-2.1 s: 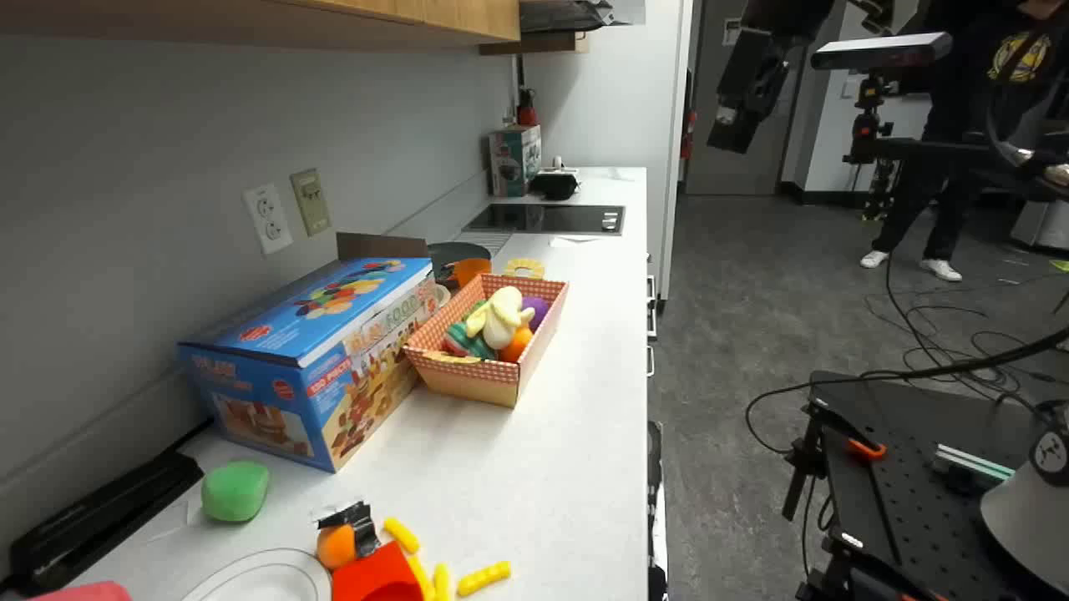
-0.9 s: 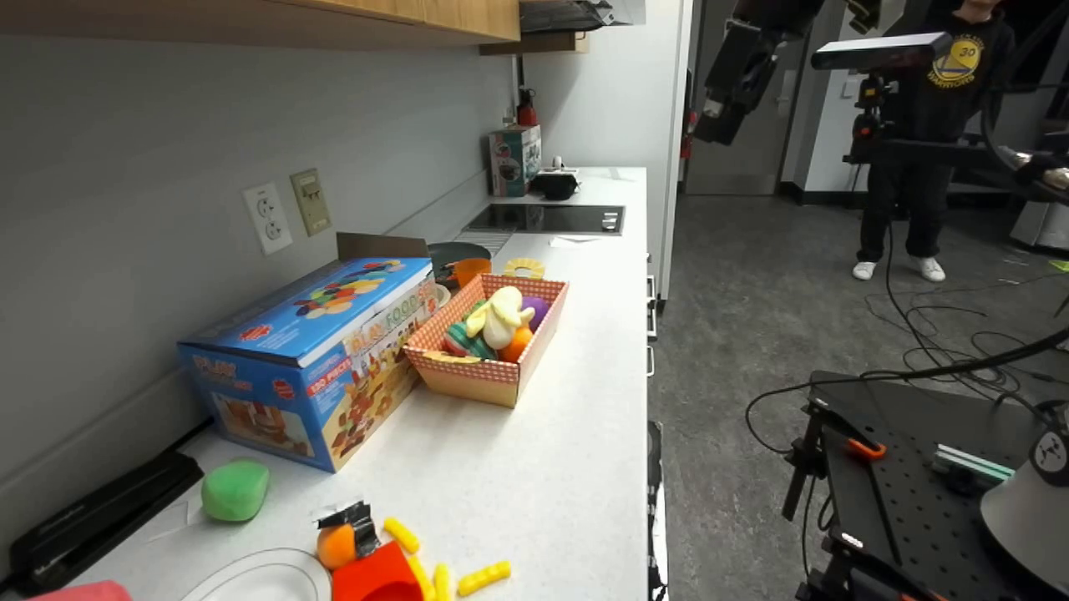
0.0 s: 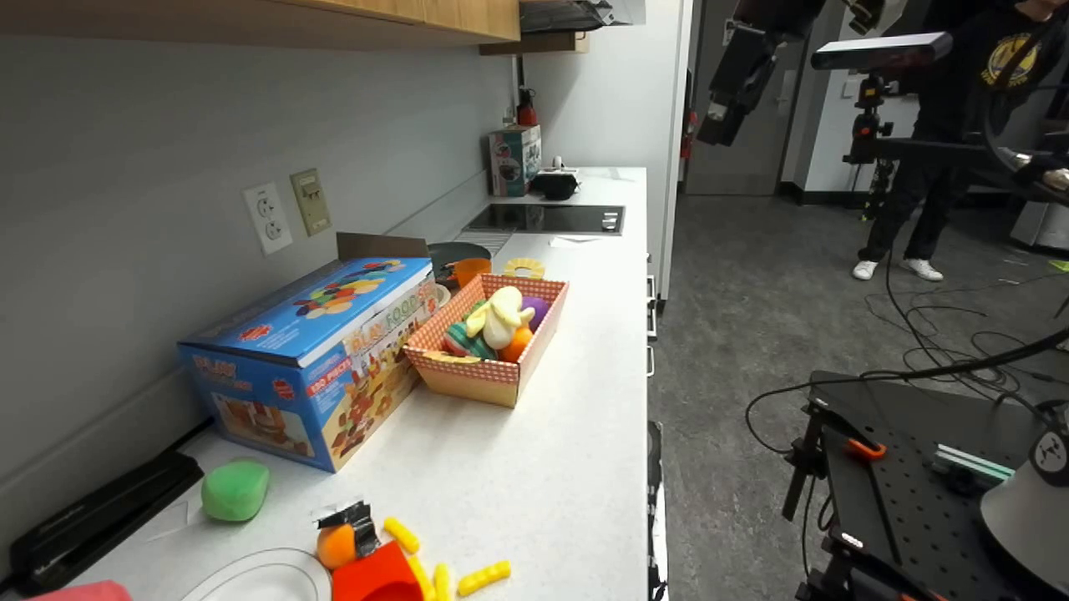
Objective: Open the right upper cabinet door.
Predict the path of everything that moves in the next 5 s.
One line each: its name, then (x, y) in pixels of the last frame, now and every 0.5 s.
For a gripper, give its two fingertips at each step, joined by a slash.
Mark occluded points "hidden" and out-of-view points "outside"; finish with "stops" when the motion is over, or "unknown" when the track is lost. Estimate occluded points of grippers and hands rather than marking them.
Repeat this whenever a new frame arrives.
gripper: (722, 142)/(707, 143) (722, 142)/(707, 143) (721, 142)/(706, 142) (715, 139)/(702, 139) (714, 138)/(702, 139) (715, 138)/(702, 139) (717, 140)/(706, 142) (718, 140)/(707, 143) (718, 140)/(707, 143) (713, 136)/(702, 138) (702, 130)/(692, 134)

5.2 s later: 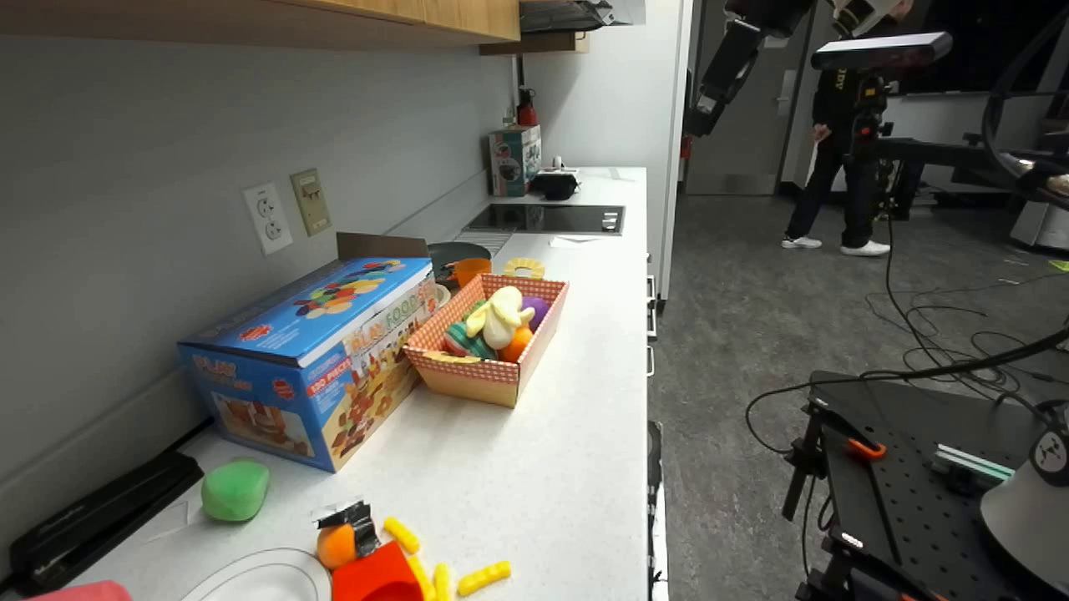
gripper: (702, 130)/(692, 134) (702, 131)/(693, 135) (700, 136)/(689, 139) (682, 143)/(669, 139) (682, 146)/(668, 142) (679, 126)/(665, 119) (667, 42)/(660, 22) (660, 34)/(655, 11) (658, 34)/(652, 13) outside outside

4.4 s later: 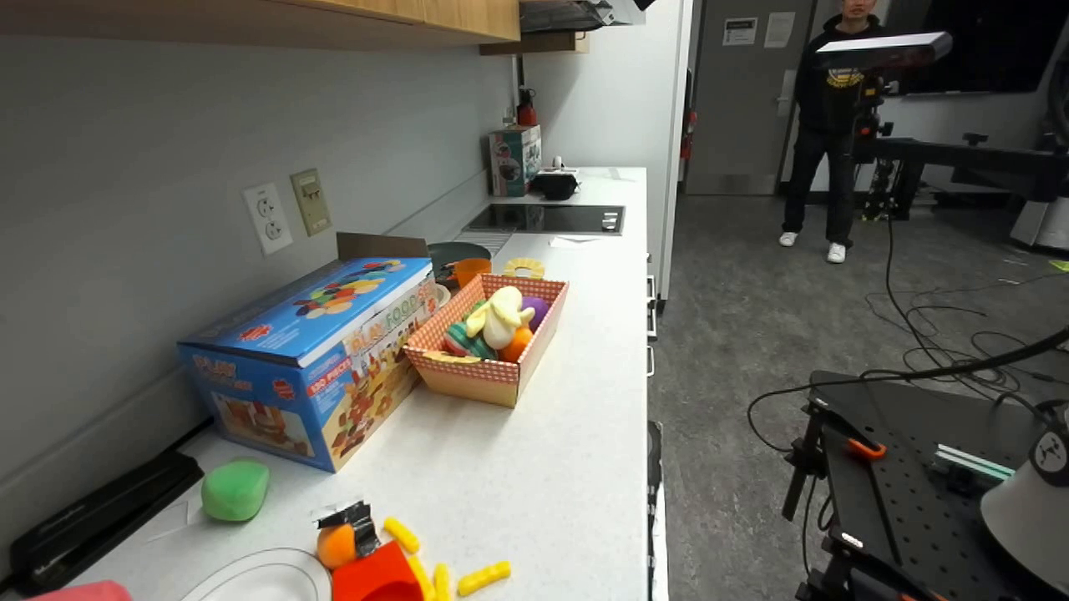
gripper: outside outside outside outside outside outside outside outside outside outside (618, 10)/outside

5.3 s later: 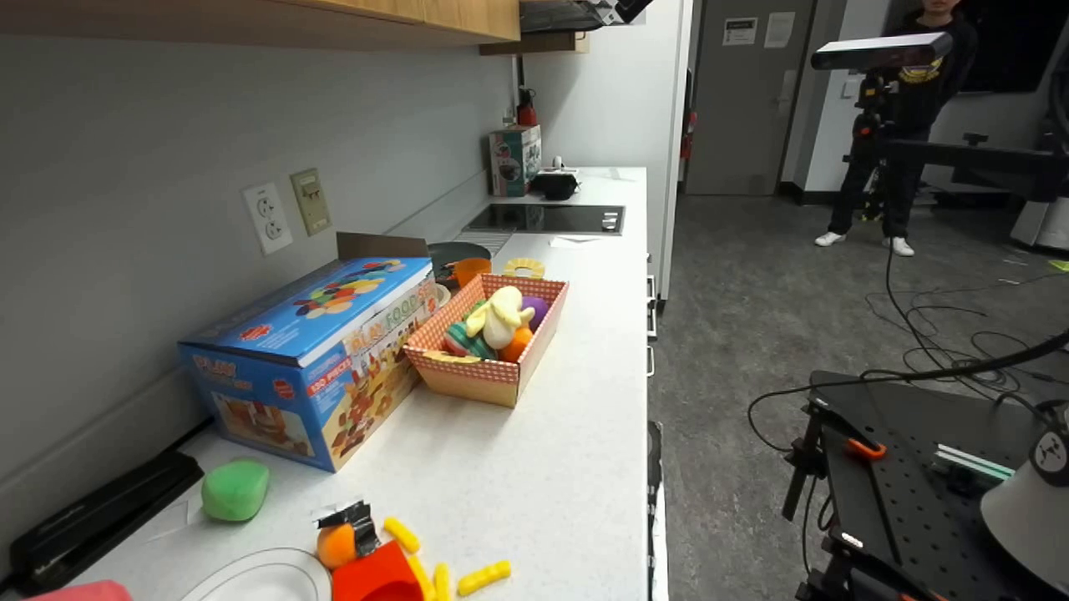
gripper: (621, 13)/outside (621, 14)/outside (630, 40)/(632, 28) (565, 26)/(568, 11) (531, 48)/(526, 41) (604, 11)/(592, 11) (611, 7)/(598, 8) outside outside outside outside

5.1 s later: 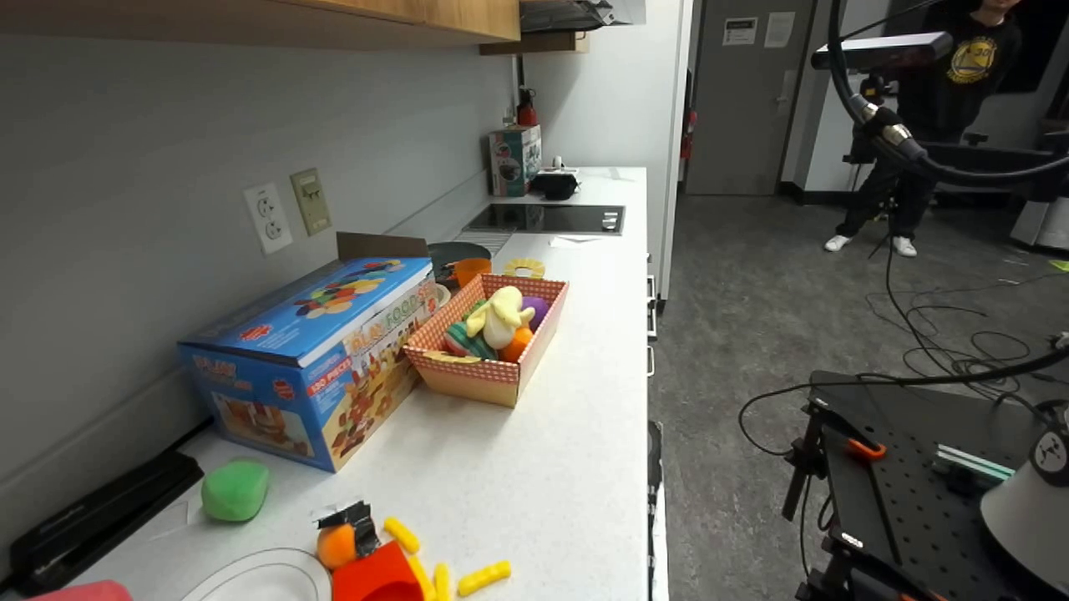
wooden cabinet door: (473, 17) (473, 17) (473, 17) (473, 17) (473, 17) (473, 17) (473, 17) (480, 17) (487, 17) (494, 17) (499, 17)

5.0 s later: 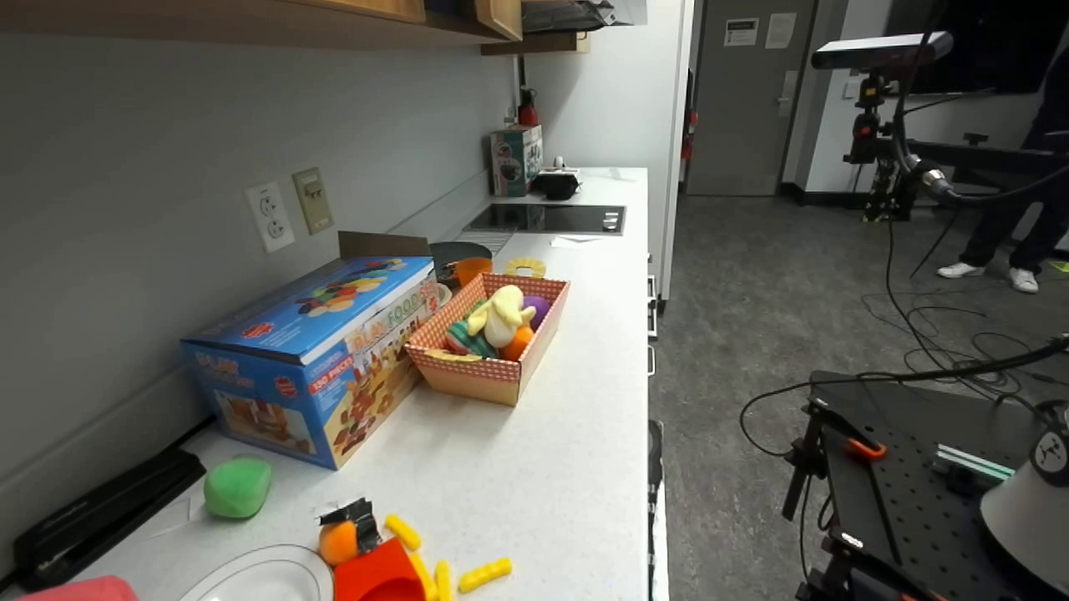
wooden cabinet door: (499, 17) (477, 17) (473, 17) (473, 17) (473, 17) (473, 17) (474, 17) (484, 16) (505, 16) (531, 14) (551, 13)
gripper: outside outside/(545, 2) outside/(548, 9) outside outside outside outside outside outside outside outside

